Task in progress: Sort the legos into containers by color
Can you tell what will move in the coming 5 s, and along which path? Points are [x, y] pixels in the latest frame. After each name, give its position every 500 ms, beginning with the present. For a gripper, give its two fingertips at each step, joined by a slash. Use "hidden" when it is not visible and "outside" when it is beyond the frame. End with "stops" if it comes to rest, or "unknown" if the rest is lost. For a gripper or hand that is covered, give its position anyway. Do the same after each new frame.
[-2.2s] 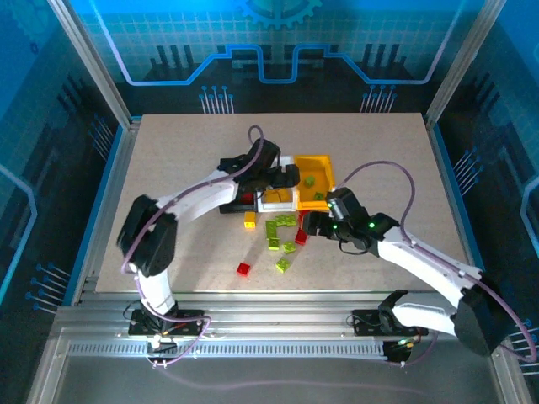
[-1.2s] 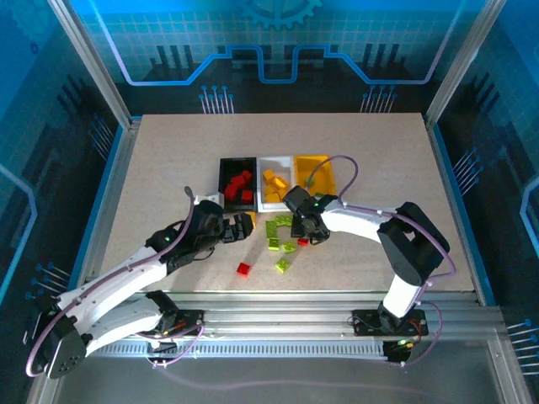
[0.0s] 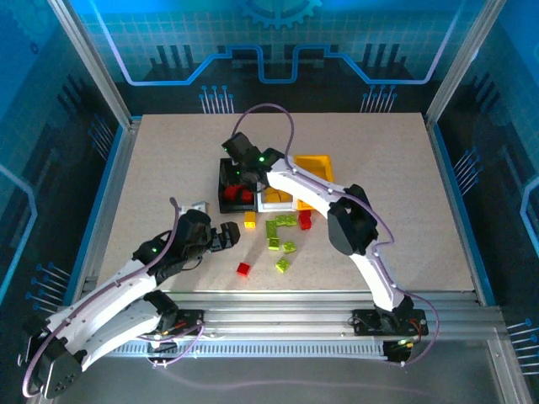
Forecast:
small green lego brick: [274, 244] [274, 244] hidden hidden hidden hidden hidden hidden [320, 184] stops
robot's left gripper: [206, 236]/[234, 230] [208, 237]/[236, 231] [246, 234]/[270, 237] [264, 239]/[281, 244] [266, 244]/[276, 248] [295, 204]/[304, 206] [310, 183]/[319, 184] [302, 181]/[326, 183] [254, 206]/[281, 206] [220, 229]/[248, 225] [217, 228]/[245, 223]
robot's right gripper: [227, 177]/[237, 176] [225, 172]/[246, 170] [263, 185]/[286, 184] [298, 192]/[322, 194] [306, 191]/[329, 194] [321, 198]/[344, 203] [333, 212]/[356, 219] [326, 219]/[349, 225] [285, 232]/[309, 229] [279, 246]/[298, 241] [286, 244]/[296, 241]

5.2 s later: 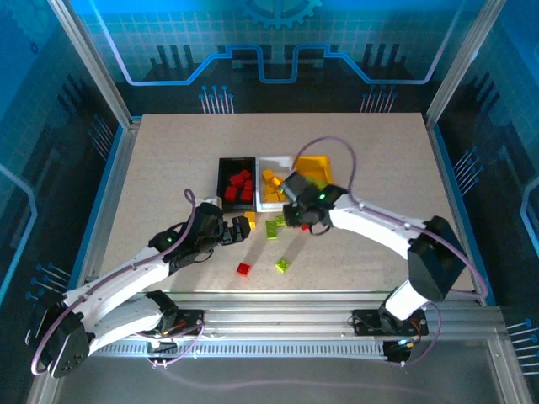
robot's right gripper: [291, 217]/[301, 215] [306, 182]/[317, 182] [298, 184]/[322, 184] [269, 259]/[292, 245] [275, 271]/[289, 260] [287, 248]/[296, 243] [310, 188]/[321, 187] [299, 184]/[322, 183] [297, 221]/[319, 218] [302, 223]/[316, 222] [302, 214]/[310, 213]

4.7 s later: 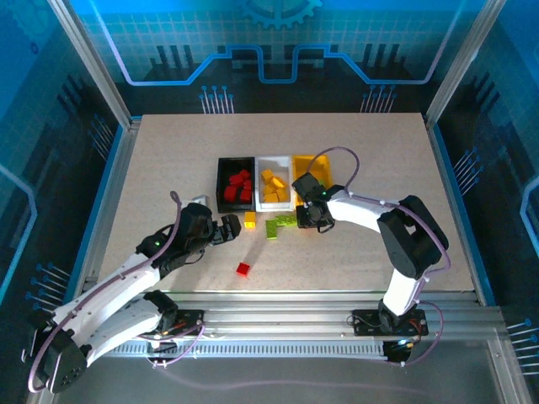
robot's left gripper: [207, 230]/[234, 222] [207, 231]/[234, 223] [209, 235]/[236, 228] [210, 237]/[237, 231] [232, 249]/[254, 250] [237, 262]/[254, 267] [240, 268]/[249, 270] [235, 215]/[244, 215] [234, 177]/[242, 175] [234, 175]/[257, 171] [227, 189]/[255, 182]
robot's right gripper: [304, 221]/[313, 220] [282, 201]/[291, 199] [234, 177]/[243, 175] [222, 174]/[241, 171] [249, 184]/[271, 181] [270, 192]/[292, 190] [278, 188]/[300, 188] [283, 189]/[305, 190] [290, 196]/[312, 197] [295, 207]/[318, 208] [276, 229]/[299, 226]

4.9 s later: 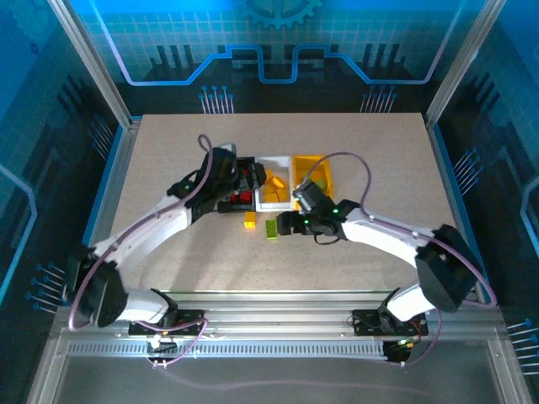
long green lego brick: [271, 230] [271, 230] hidden hidden hidden hidden [306, 180] hidden [306, 178] stops
robot's left gripper: [231, 179]/[259, 172] [206, 212]/[233, 204] [204, 216]/[231, 208] [205, 217]/[232, 209] [208, 220]/[235, 212] [215, 230]/[240, 224] [238, 220]/[259, 221] [244, 219]/[254, 220] [258, 205]/[266, 205] [270, 174]/[278, 173] [271, 173]/[292, 172]
robot's right gripper: [282, 225]/[305, 223] [263, 233]/[284, 228] [266, 234]/[278, 231] [274, 239]/[283, 237] [299, 187]/[309, 187] [298, 171]/[317, 172] [292, 180]/[316, 180] [298, 181]/[322, 182] [306, 194]/[330, 196] [311, 209]/[335, 211] [305, 220]/[329, 221]

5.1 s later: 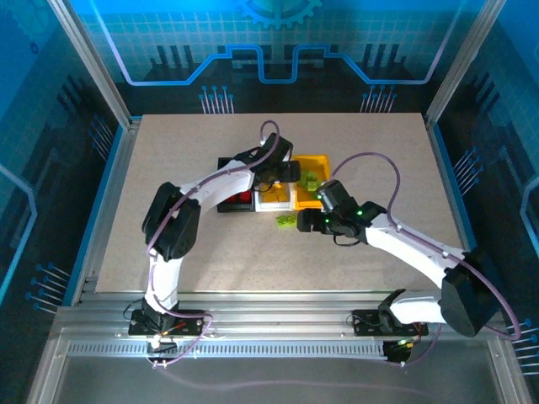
robot's left gripper: [270, 174]/[293, 172] [256, 193]/[283, 191] [239, 212]/[267, 210] [238, 212]/[265, 210] [214, 213]/[243, 207] [202, 220]/[230, 212] [200, 222]/[229, 214] [206, 223]/[234, 216] [219, 227]/[246, 220] stops
robot's right gripper: [303, 221]/[326, 223] [299, 215]/[315, 216] [296, 207]/[312, 208] [301, 211]/[313, 211] [299, 209]/[308, 208] [239, 185]/[247, 183] [223, 169]/[243, 166] [255, 191]/[279, 187] [297, 212]/[311, 212] [296, 210]/[309, 211] [309, 234]/[323, 234]

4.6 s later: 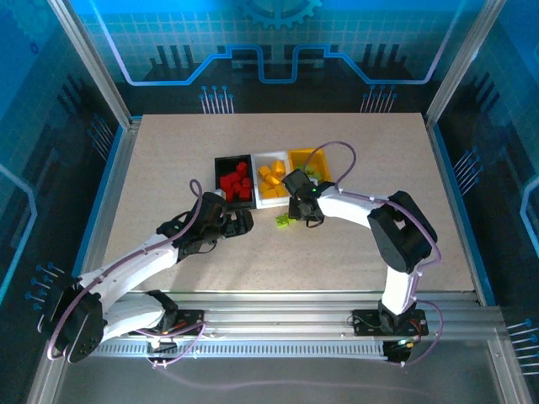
small green lego brick: [293, 219] [297, 232] [300, 240] hidden hidden [309, 170] [309, 170] [309, 170] hidden hidden hidden
small green lego brick: [282, 222] [281, 223] [280, 223] [280, 223] [280, 223] [280, 223] hidden hidden hidden hidden [302, 164]
robot's left gripper: [221, 225]/[247, 219] [221, 224]/[248, 218] [221, 225]/[248, 219] [221, 225]/[247, 218] [220, 224]/[247, 217] [218, 224]/[244, 217] [213, 223]/[240, 216] [212, 223]/[239, 216] [212, 224]/[239, 217] [212, 224]/[239, 217] [209, 213]/[236, 205]
robot's right gripper: [296, 212]/[309, 213] [306, 234]/[324, 234] [295, 241]/[311, 239] [304, 217]/[313, 216] [306, 173]/[316, 174] [293, 168]/[315, 171] [273, 220]/[296, 215] [276, 223]/[287, 220] [292, 189]/[302, 188] [297, 169]/[313, 170] [301, 164]/[325, 166]

